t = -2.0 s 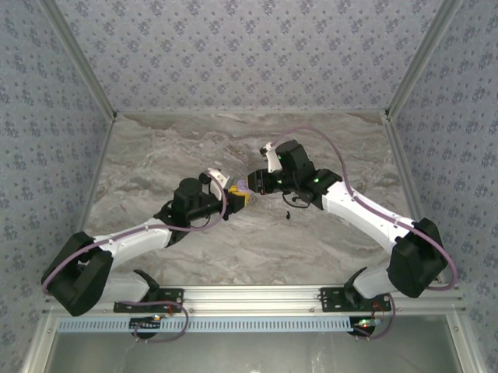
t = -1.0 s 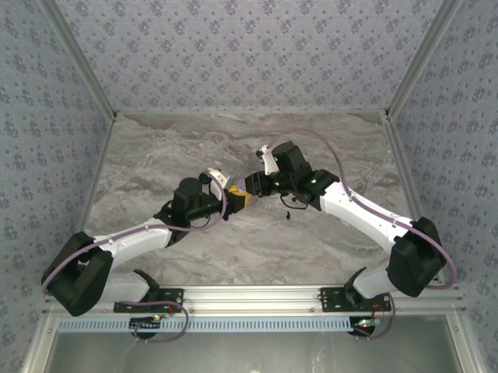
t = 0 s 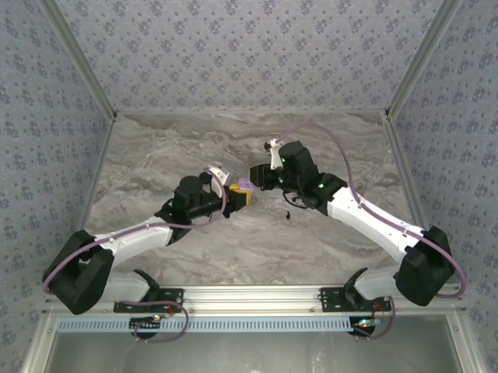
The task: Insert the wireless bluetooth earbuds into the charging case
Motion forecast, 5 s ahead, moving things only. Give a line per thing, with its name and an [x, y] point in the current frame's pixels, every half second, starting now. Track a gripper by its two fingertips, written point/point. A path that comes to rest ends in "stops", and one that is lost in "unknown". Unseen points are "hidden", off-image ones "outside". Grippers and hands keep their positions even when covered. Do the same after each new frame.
purple charging case: [245, 185] [246, 181] [247, 180] [247, 179] [247, 179] [247, 179] [247, 179] [244, 179] [235, 178] [217, 185] [204, 190]
purple earbud: [248, 184] [250, 182] [250, 182] [250, 181] [250, 181] [250, 181] hidden hidden [238, 180] [220, 187] [208, 191]
robot's left gripper: [246, 190]/[250, 193] [250, 186]/[253, 189] [250, 186]/[254, 189] [251, 183]/[254, 186] [251, 183]/[254, 186] [251, 184]/[254, 186] [251, 184]/[254, 186] [250, 183]/[253, 186] [233, 183]/[237, 187] [214, 191]/[219, 195] [204, 194]/[210, 197]
robot's right gripper: [250, 172]/[255, 171] [251, 170]/[256, 169] [250, 170]/[255, 169] [251, 171]/[256, 170] [251, 171]/[256, 170] [250, 172]/[255, 171] [249, 173]/[257, 172] [250, 175]/[260, 174] [267, 173]/[278, 173] [244, 194]/[253, 194] [224, 207]/[232, 206]

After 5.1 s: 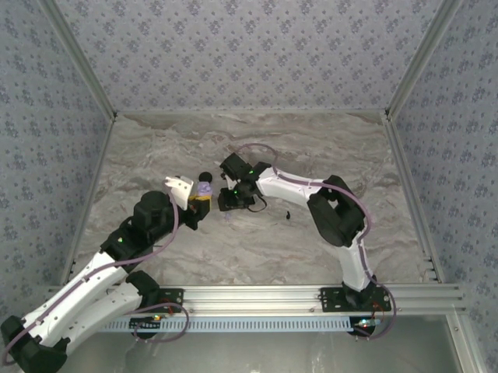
purple charging case: [204, 190] [204, 190] [204, 190] [203, 190] [206, 190] [211, 191] stops
purple earbud: [207, 191] [207, 191] [207, 191] [206, 191] [209, 191] [214, 192] stops
purple earbud: [228, 215] hidden hidden hidden hidden [269, 209] stops
robot's right gripper: [223, 208]/[232, 207] [224, 212]/[233, 211] [224, 216]/[233, 214] [227, 215]/[233, 214] [248, 210]/[254, 209] [268, 206]/[274, 205] [264, 205]/[276, 204] [264, 201]/[274, 200] [266, 205]/[275, 204] stops

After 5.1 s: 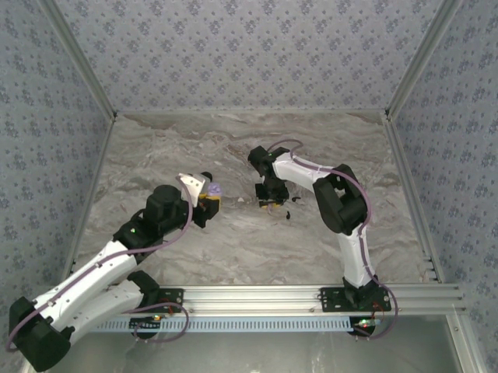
purple charging case: [214, 190] [219, 191] [225, 192] [230, 194] [237, 188] [245, 182] [251, 177] stops
purple earbud: [217, 191] [222, 192] [228, 194] [233, 195] [241, 189] [248, 184] [254, 179] [254, 178] [254, 178] [254, 178] hidden
purple earbud: [269, 207] hidden hidden hidden hidden hidden [250, 173] stops
robot's left gripper: [213, 195]/[219, 198] [215, 196]/[221, 200] [223, 197]/[229, 200] [230, 199]/[236, 201] [240, 192]/[245, 195] [248, 189]/[253, 192] [256, 182]/[260, 185] stops
robot's right gripper: [266, 206]/[274, 205] [268, 206]/[274, 206] [271, 205]/[276, 205] [271, 193]/[276, 194] [266, 172]/[270, 173] [258, 166]/[262, 167] [252, 169]/[256, 169] stops

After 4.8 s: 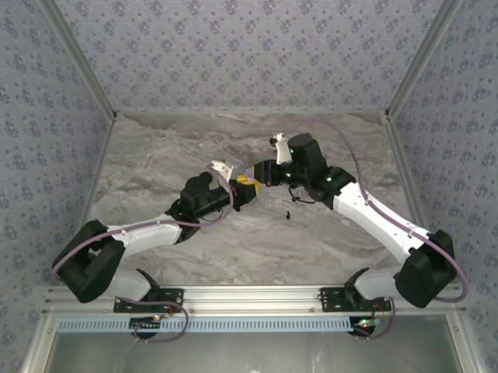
robot's right gripper: [253, 170]/[257, 170] [252, 171]/[257, 170] [252, 172]/[258, 171] [251, 171]/[257, 170] [254, 170]/[261, 169] [256, 170]/[262, 168] [256, 169]/[262, 167] [252, 172]/[257, 171] [252, 171]/[258, 169] [273, 163]/[278, 163] [266, 170]/[269, 170]

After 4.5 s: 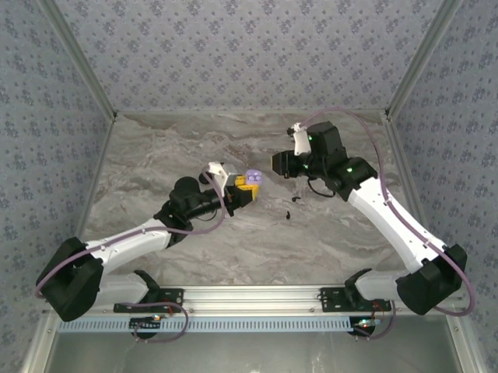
purple charging case: [254, 178] [256, 179] [258, 180] [259, 182] [258, 180] [253, 168] hidden hidden [254, 160] [255, 168] [253, 170]
robot's left gripper: [255, 182]/[258, 187] [259, 186]/[261, 191] [260, 185]/[262, 190] [261, 184]/[262, 189] [260, 184]/[263, 188] [256, 170]/[261, 173] [243, 163]/[249, 163] [248, 154]/[253, 153] [251, 150]/[256, 149] [250, 156]/[255, 155] [249, 158]/[253, 157]
robot's right gripper: [272, 162]/[277, 161] [267, 170]/[270, 170] [261, 172]/[262, 172] [261, 171]/[263, 171] [263, 171]/[265, 171] [286, 168]/[290, 168] [298, 179]/[303, 179] [302, 188]/[306, 188] stops

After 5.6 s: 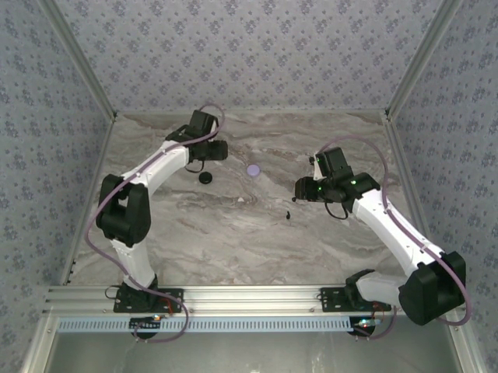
black charging case: [205, 178] [205, 178] [205, 178] [206, 180] [231, 196] hidden [242, 203] stops
robot's left gripper: [208, 152]/[223, 152] [192, 170]/[212, 172] [196, 175]/[213, 177] [200, 178]/[212, 179] [220, 194]/[232, 198] [237, 199]/[247, 205] [235, 195]/[249, 204] [211, 199]/[225, 198] [220, 215]/[227, 213] [228, 210]/[232, 208] [230, 206]/[235, 205]
robot's right gripper: [299, 190]/[310, 191] [298, 191]/[311, 192] [299, 191]/[311, 192] [300, 192]/[313, 193] [303, 194]/[316, 196] [305, 199]/[318, 201] [300, 200]/[312, 202] [271, 196]/[281, 197] [246, 192]/[252, 192] [244, 194]/[250, 194] [246, 198]/[251, 199]

